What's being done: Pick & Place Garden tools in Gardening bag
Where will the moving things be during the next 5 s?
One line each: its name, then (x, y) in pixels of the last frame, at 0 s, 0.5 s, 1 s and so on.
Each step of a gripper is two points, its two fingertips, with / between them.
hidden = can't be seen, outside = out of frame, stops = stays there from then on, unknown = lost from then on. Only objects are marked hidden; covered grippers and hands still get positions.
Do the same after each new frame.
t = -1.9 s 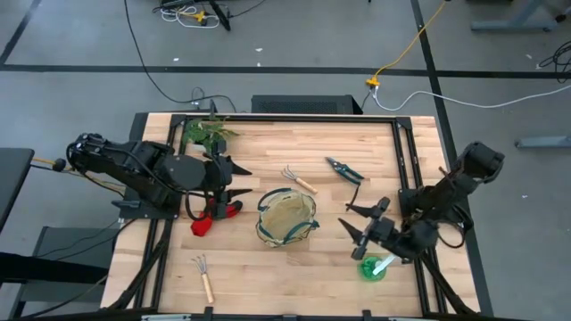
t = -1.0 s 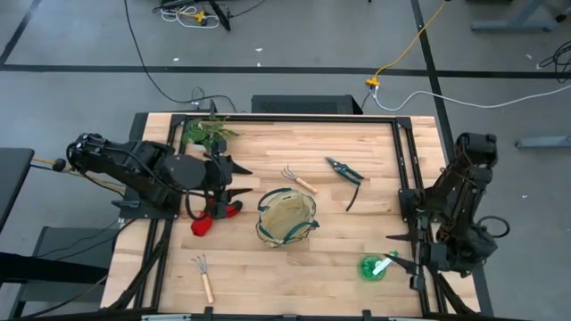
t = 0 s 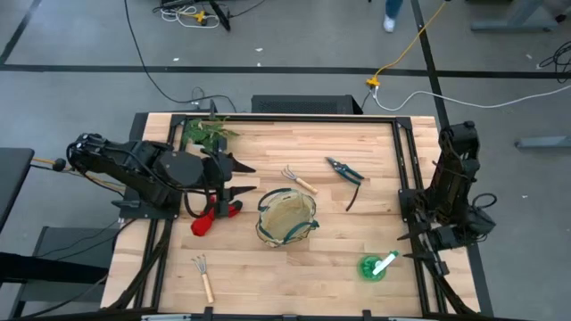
green spray bottle: (374, 267) (374, 267) (374, 267) (374, 267) (374, 267) (374, 267) (374, 267) (374, 267) (374, 269) (369, 260) (360, 245)
robot's left gripper: (256, 171)/(256, 186) (255, 167)/(257, 182) stops
robot's right gripper: (404, 256)/(399, 240) (406, 256)/(399, 242) (401, 255)/(395, 241) (399, 258)/(392, 244) (395, 261)/(388, 248) (391, 265)/(383, 251) (390, 267)/(382, 254) (387, 268)/(380, 256) (384, 264)/(383, 262) (383, 259)/(382, 257) (376, 251)/(375, 248)

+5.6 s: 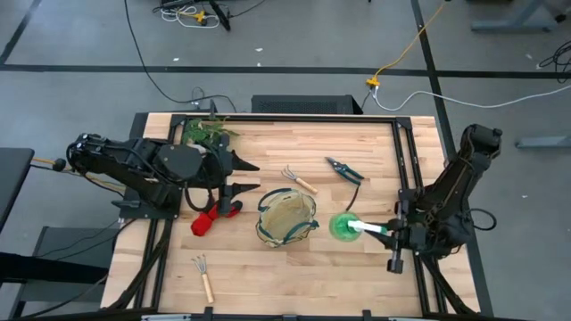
green spray bottle: (350, 226) (339, 207) (319, 200) (303, 202) (297, 209) (296, 209) (298, 209) (301, 209) stops
robot's right gripper: (366, 230)/(366, 227) (359, 202)/(360, 199) (330, 192)/(331, 190) (307, 196)/(307, 194) (301, 201)/(301, 199) (299, 201)/(300, 199) (298, 201)/(298, 199) (303, 201)/(304, 199) (306, 200)/(306, 198) (303, 203)/(304, 201) (304, 204)/(304, 202)

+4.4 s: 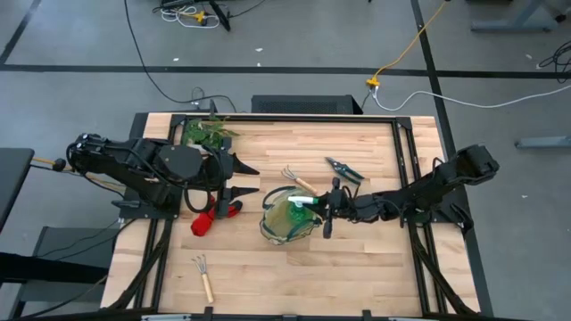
robot's left gripper: (259, 173)/(259, 189) (258, 175)/(257, 190) (258, 175)/(257, 190) (258, 175)/(258, 190) (258, 175)/(257, 190) (258, 175)/(257, 190) (258, 175)/(257, 190) (258, 175)/(257, 190) (247, 173)/(249, 187) (220, 178)/(226, 189) (216, 193)/(222, 204)
robot's right gripper: (303, 203)/(304, 201) (304, 204)/(304, 202) (310, 204)/(310, 202) (311, 205)/(312, 203) (311, 208)/(312, 201) (311, 207)/(314, 198) (313, 210)/(317, 197) (315, 210)/(319, 194) (321, 205)/(325, 189) stops

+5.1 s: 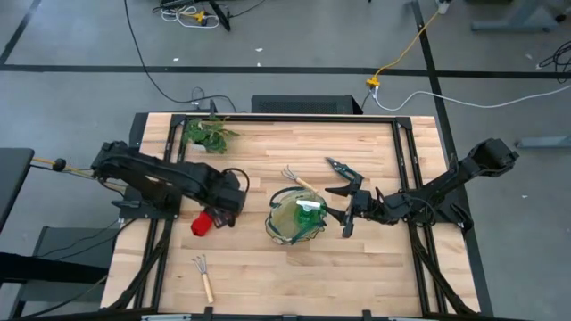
robot's left gripper: (214, 193)/(219, 204) (205, 203)/(210, 213) (202, 207)/(208, 217) (195, 211)/(202, 220) (203, 215)/(210, 223) (198, 212)/(205, 221) (202, 214)/(209, 222) (203, 217)/(211, 225) (198, 222)/(205, 230) (206, 222)/(212, 230) (209, 225)/(210, 227)

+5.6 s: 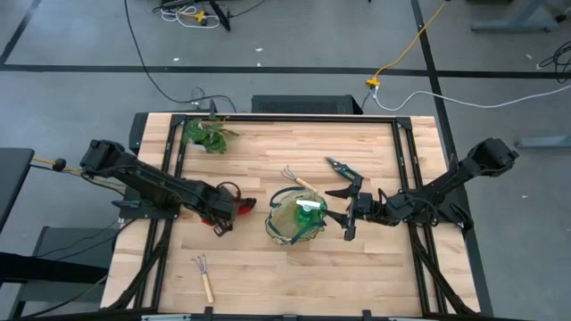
red and black glove: (229, 207) (239, 199) (250, 192) (262, 188) (283, 206) (298, 216) (300, 217) (300, 217) (303, 218) (303, 222) (292, 224)
robot's left gripper: (215, 214)/(217, 216) (225, 189)/(226, 190) (242, 184)/(242, 187) (257, 195)/(258, 198) (279, 211)/(278, 214) (291, 218)/(291, 220) (292, 217)/(291, 221) (292, 216)/(291, 222) stops

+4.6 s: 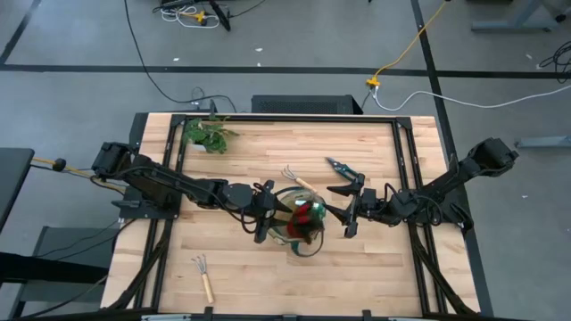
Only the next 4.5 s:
red and black glove: (302, 224) (288, 224) stops
robot's left gripper: (292, 212)/(291, 223) (292, 211)/(291, 222) (292, 197)/(292, 208) (284, 184)/(285, 195) stops
robot's right gripper: (324, 205)/(327, 188) (324, 205)/(327, 188) (326, 188)/(334, 175) (326, 170)/(337, 160) (338, 170)/(349, 161) (346, 170)/(357, 162) (345, 179)/(355, 170) (342, 183)/(352, 173) stops

